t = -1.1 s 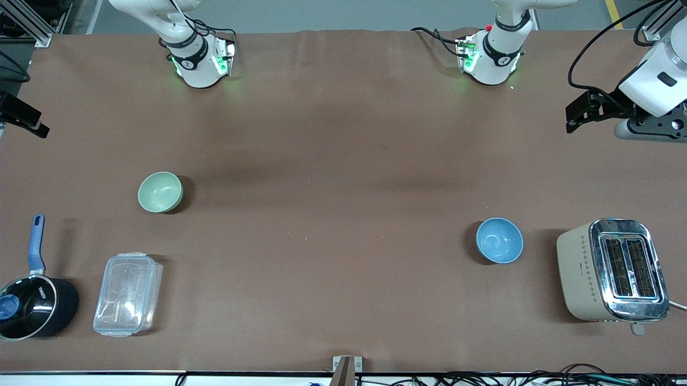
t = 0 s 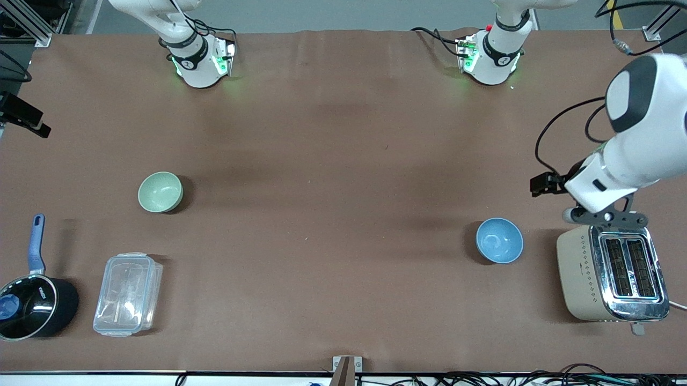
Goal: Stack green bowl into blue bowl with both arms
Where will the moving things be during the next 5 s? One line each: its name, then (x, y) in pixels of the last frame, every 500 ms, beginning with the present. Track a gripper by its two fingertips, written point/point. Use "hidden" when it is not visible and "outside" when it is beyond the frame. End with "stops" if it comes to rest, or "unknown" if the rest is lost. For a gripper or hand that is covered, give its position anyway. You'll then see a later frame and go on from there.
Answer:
green bowl: (160, 192) (160, 192) (160, 192) (160, 192) (160, 192) (158, 194) (147, 198) (141, 199) (182, 203) (233, 207) (285, 209)
blue bowl: (499, 240) (499, 240) (499, 240) (498, 240) (496, 240) (482, 242) (454, 242) (390, 215) (344, 198) stops
robot's left gripper: (534, 194)/(574, 198) (519, 215)/(555, 219) (506, 228)/(539, 232) (506, 240)/(533, 243) (505, 245)/(519, 247) (511, 250)/(512, 250) (475, 247)/(477, 247) (409, 214)/(410, 214) (359, 197)/(360, 197) (356, 200)/(362, 200) (369, 224)/(397, 222)
robot's right gripper: (2, 131)/(49, 135) (54, 151)/(95, 153) (114, 183)/(145, 186) (118, 187)/(146, 191) (137, 190)/(154, 192) (143, 193)/(145, 194) (125, 198)/(127, 198) (119, 199)/(121, 200) (159, 204)/(161, 204) (208, 208)/(210, 208) (264, 206)/(266, 206)

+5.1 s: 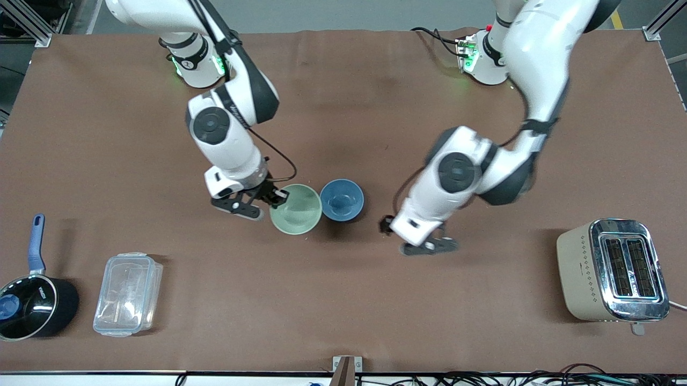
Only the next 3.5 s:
green bowl: (295, 209) (326, 200) (340, 196) stops
robot's left gripper: (387, 233)/(419, 230) (514, 242)/(553, 247) (564, 197)/(612, 204) (575, 150)/(624, 155) (572, 126)/(620, 131) (563, 113)/(611, 118) stops
robot's right gripper: (275, 204)/(276, 205) (314, 190)/(315, 190) (319, 192)/(320, 192) (319, 193)/(322, 194) (320, 189)/(328, 191) (274, 196)/(301, 208) (164, 190)/(197, 206) (44, 143)/(82, 157)

